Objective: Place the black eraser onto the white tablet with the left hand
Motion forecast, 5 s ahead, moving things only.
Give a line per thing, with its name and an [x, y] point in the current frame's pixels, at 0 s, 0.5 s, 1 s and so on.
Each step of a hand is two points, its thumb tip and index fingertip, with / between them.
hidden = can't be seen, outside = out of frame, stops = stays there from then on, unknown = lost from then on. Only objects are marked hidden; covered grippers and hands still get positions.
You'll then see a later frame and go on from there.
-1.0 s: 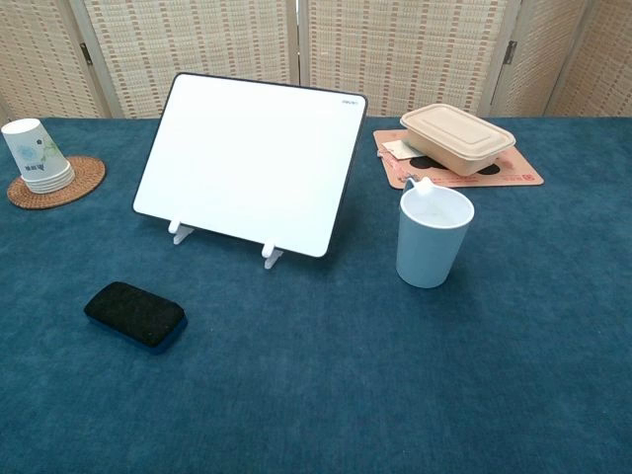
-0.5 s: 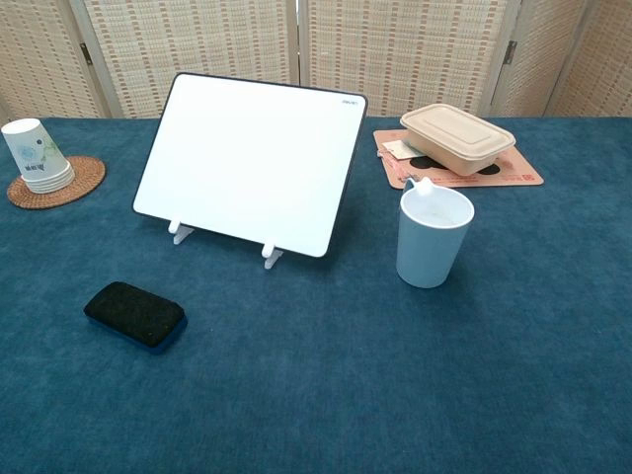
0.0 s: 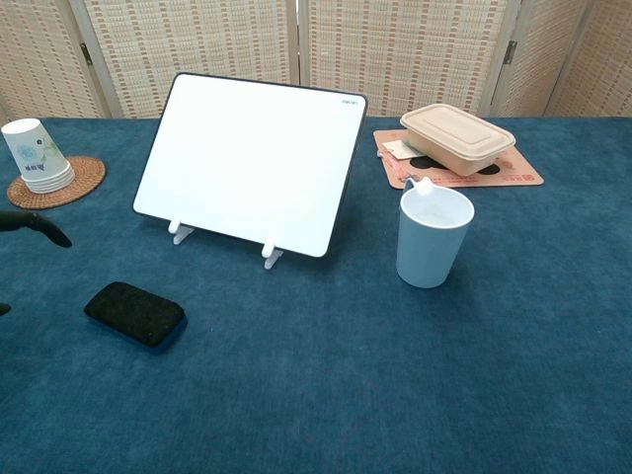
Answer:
black eraser: [135, 317] [135, 317] [134, 318] [129, 297] [135, 206] [189, 125] [247, 135] [260, 152] [264, 158] stops
left robot hand: [9, 308]/[69, 245] [82, 338]/[146, 275] [111, 341]/[161, 292] [112, 313]/[146, 274] [120, 226]/[147, 182] [179, 148]/[194, 99] [240, 157]/[251, 113] [253, 173]/[267, 130] [259, 179]/[276, 126] [239, 187]/[259, 114] [162, 191]/[183, 89]

